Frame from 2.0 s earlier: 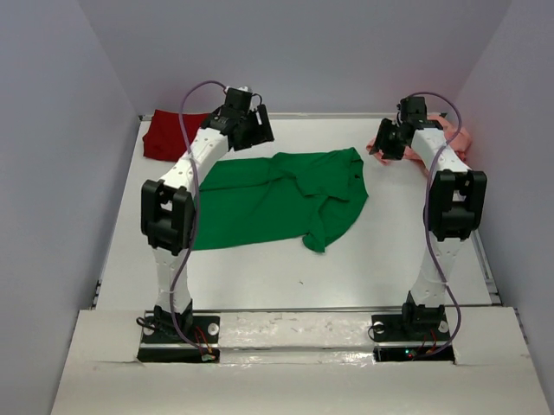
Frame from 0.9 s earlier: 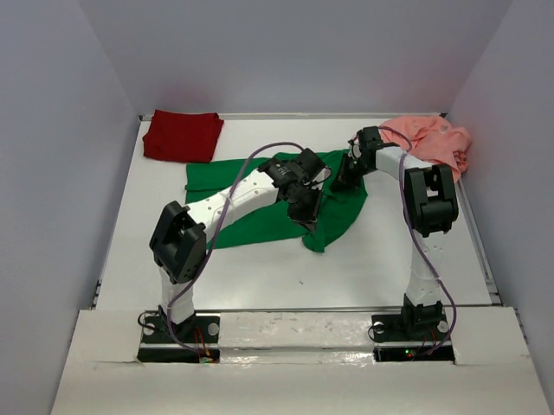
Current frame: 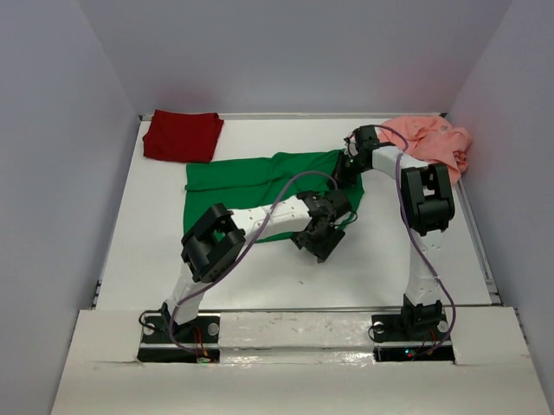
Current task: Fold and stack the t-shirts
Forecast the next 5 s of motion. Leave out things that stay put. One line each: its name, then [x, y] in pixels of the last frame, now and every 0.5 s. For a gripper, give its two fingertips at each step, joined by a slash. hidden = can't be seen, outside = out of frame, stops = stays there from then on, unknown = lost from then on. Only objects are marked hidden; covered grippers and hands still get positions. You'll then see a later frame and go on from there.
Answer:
robot's left gripper: [303, 249]/[321, 262] [306, 238]/[323, 251] [309, 239]/[326, 251] [311, 242]/[327, 254] [321, 248]/[321, 248] [317, 233]/[317, 233] [297, 194]/[297, 194] [299, 201]/[299, 201] [300, 203]/[300, 203] [293, 204]/[293, 204] [288, 198]/[288, 198]
robot's right gripper: [326, 188]/[326, 188] [326, 187]/[326, 187] [326, 186]/[326, 186] [326, 186]/[326, 186] [326, 186]/[326, 186] [326, 186]/[326, 186] [326, 186]/[326, 186] [322, 183]/[329, 186] [330, 183]/[340, 183] [320, 238]/[329, 234] [308, 231]/[316, 226]

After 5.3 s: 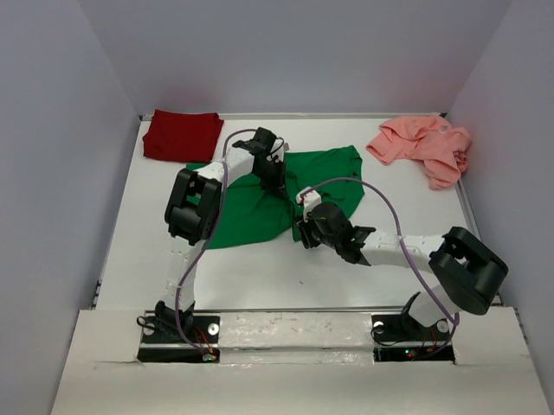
robot's right gripper: [298, 231]/[307, 226] [293, 238]/[300, 233] [291, 244]/[297, 240] [289, 239]/[292, 237] [295, 233]/[295, 233] [297, 224]/[304, 222] [295, 225]/[308, 220] [300, 225]/[309, 222] [313, 217]/[313, 217] [303, 208]/[303, 208] [307, 216]/[307, 216]

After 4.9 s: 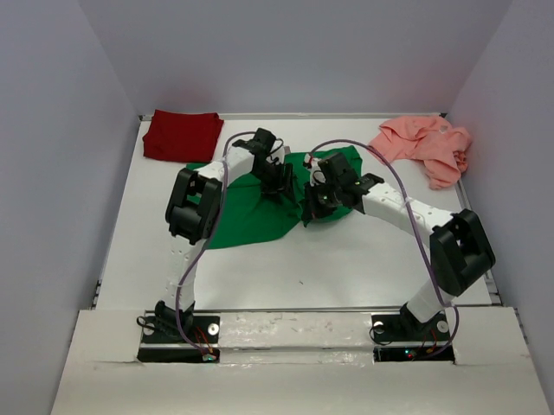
robot's left gripper: [282, 203]/[296, 200] [236, 176]/[257, 169] [214, 240]/[235, 228] [194, 247]/[214, 227] [190, 257]/[205, 234] [193, 254]/[204, 236] [191, 258]/[198, 239] [185, 256]/[187, 249] [186, 256]/[188, 243] [191, 246]/[191, 246] [184, 241]/[184, 241]
robot's right gripper: [304, 218]/[304, 218] [318, 199]/[318, 199] [319, 194]/[319, 194] [319, 194]/[319, 194] [319, 193]/[319, 193] [319, 193]/[319, 193] [320, 192]/[320, 192] [319, 192]/[319, 192] [320, 192]/[320, 192] [320, 192]/[320, 192] [328, 184]/[328, 184]

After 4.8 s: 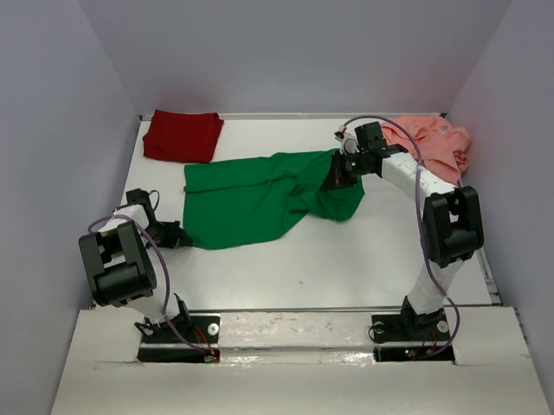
green t-shirt: [268, 195] [271, 189] [273, 184] [275, 182] [278, 179] [279, 177] stops
robot's left gripper: [190, 244]/[190, 244] [179, 230]/[179, 230] [178, 218]/[178, 218] [181, 198]/[181, 198] [186, 188]/[186, 188] [187, 187]/[187, 187] [185, 181]/[185, 181] [186, 182]/[186, 182] [185, 176]/[185, 176] [187, 177]/[187, 177] [188, 179]/[191, 169]
robot's right gripper: [322, 189]/[322, 189] [329, 175]/[329, 175] [329, 158]/[329, 158] [333, 157]/[333, 157] [337, 147]/[337, 147] [339, 144]/[339, 144] [339, 143]/[339, 143] [339, 138]/[339, 138] [342, 140]/[342, 140] [341, 144]/[341, 144] [341, 143]/[344, 144]

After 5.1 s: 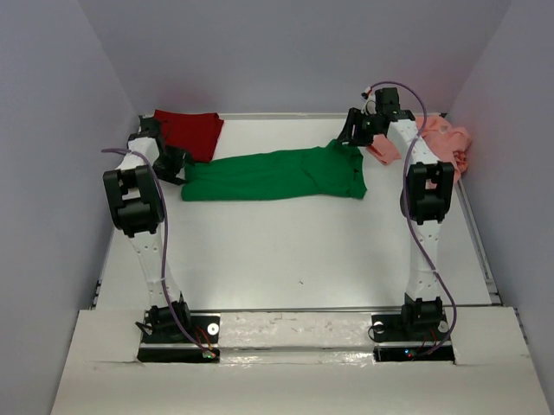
robot's left gripper: [187, 183]/[193, 165] [175, 166]/[185, 145] [181, 194]/[196, 175] [183, 206]/[199, 189] [182, 201]/[198, 185] [183, 208]/[199, 194] [186, 206]/[198, 195] [189, 200]/[193, 196] [192, 198]/[192, 198] [192, 205]/[192, 205] [197, 221]/[197, 221]
robot's right gripper: [338, 141]/[349, 144] [342, 148]/[356, 151] [351, 177]/[363, 185] [354, 186]/[364, 194] [356, 193]/[357, 194] [357, 194]/[357, 194] [357, 192]/[357, 192] [357, 193]/[357, 193] [359, 193]/[359, 193] [376, 190]/[376, 190] [376, 188]/[376, 188]

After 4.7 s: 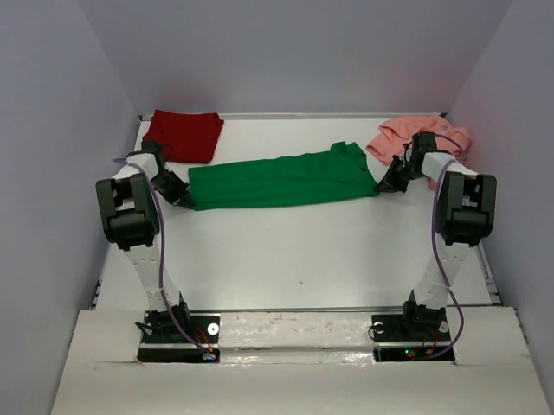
green t-shirt: [284, 180] [283, 186] [284, 193] [284, 202] [288, 210] [295, 212] stops
robot's left gripper: [193, 206]/[193, 206] [201, 229]/[201, 229] [230, 259]/[230, 259] [252, 276]/[252, 276] [276, 292]/[276, 292] [302, 291]/[302, 291] [295, 299]/[295, 299] [287, 287]/[315, 277] [260, 253]/[285, 239] [232, 246]/[258, 236] [230, 250]/[256, 244]
robot's right gripper: [377, 190]/[377, 190] [376, 184]/[376, 184] [368, 163]/[368, 163] [350, 149]/[350, 149] [332, 147]/[332, 147] [322, 142]/[322, 142] [319, 137]/[319, 137] [314, 128]/[322, 136] [324, 123]/[335, 134] [348, 157]/[361, 167] [338, 243]/[352, 252]

